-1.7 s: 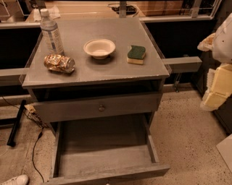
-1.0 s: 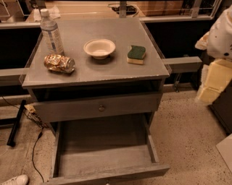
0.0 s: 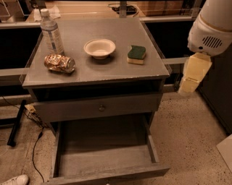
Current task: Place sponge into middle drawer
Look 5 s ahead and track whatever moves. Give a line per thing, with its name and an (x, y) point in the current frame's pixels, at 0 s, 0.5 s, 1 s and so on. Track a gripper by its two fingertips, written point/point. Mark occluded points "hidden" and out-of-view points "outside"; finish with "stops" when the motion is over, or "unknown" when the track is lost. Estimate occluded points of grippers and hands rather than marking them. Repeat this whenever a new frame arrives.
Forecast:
robot gripper: (183, 93)/(190, 47) (168, 84)/(185, 51) (154, 74)/(181, 55) (151, 71)/(180, 54) (144, 63)/(175, 52) (132, 48)/(167, 45) (119, 44)/(156, 43) (110, 42)/(148, 42) (110, 43)/(148, 43) (112, 45)/(150, 46) (117, 47)/(154, 49)

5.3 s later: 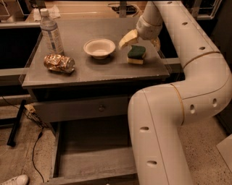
green and yellow sponge: (136, 55) (136, 55) (136, 55) (136, 55) (136, 55) (132, 56) (131, 56) (130, 56) (129, 56) (131, 55) (137, 52)
robot gripper: (120, 48)/(158, 50) (121, 50)/(159, 51) (117, 50)/(155, 50) (114, 52)/(152, 51) (113, 53)/(149, 52) (119, 56)/(143, 54) (121, 56)/(141, 55) (121, 56)/(139, 55) (120, 56)/(137, 56) (122, 55)/(139, 55) (129, 51)/(145, 52)

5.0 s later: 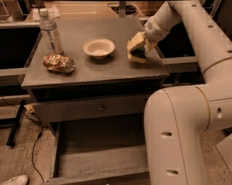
green and yellow sponge: (137, 52) (137, 49) (137, 45) (139, 46) (146, 55) (146, 56) (149, 59) (147, 70) (146, 74) (143, 84) (140, 94)
robot gripper: (129, 51)/(145, 52) (129, 47)/(146, 48) (129, 44)/(146, 45) (131, 45)/(148, 45) (138, 55)/(156, 54) (138, 55)/(156, 54) (141, 60)/(159, 57) (137, 72)/(159, 68) (136, 75)/(158, 71) (134, 84)/(154, 82) (131, 94)/(151, 92)

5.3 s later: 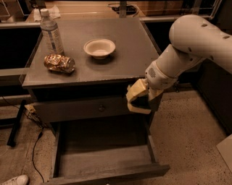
green and yellow sponge: (138, 101) (131, 114) (128, 120) (117, 128) (110, 134) (102, 139) (98, 141) (97, 145) (96, 148) (97, 150) (98, 153)
robot gripper: (129, 100)/(149, 99) (122, 113)/(141, 113) (120, 118)/(138, 119) (109, 126)/(126, 127) (102, 132)/(119, 133) (94, 137)/(111, 139) (90, 139)/(107, 141) (90, 142)/(106, 145) (88, 144)/(104, 148) (90, 146)/(106, 151) (91, 148)/(107, 154)

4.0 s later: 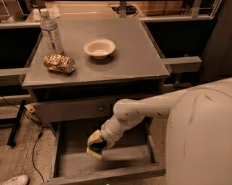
green and yellow sponge: (96, 148) (97, 150) (98, 153) (98, 155) (96, 156) (94, 157) (95, 158) (95, 159) (95, 159) (95, 160) (95, 162)
robot gripper: (88, 144)/(104, 148) (90, 146)/(106, 151) (91, 148)/(107, 154) (91, 149)/(107, 156) (89, 150)/(104, 159) (88, 151)/(102, 161) (88, 152)/(103, 162) (88, 153)/(103, 162) (88, 153)/(103, 163) (87, 151)/(106, 163) (84, 146)/(114, 166)

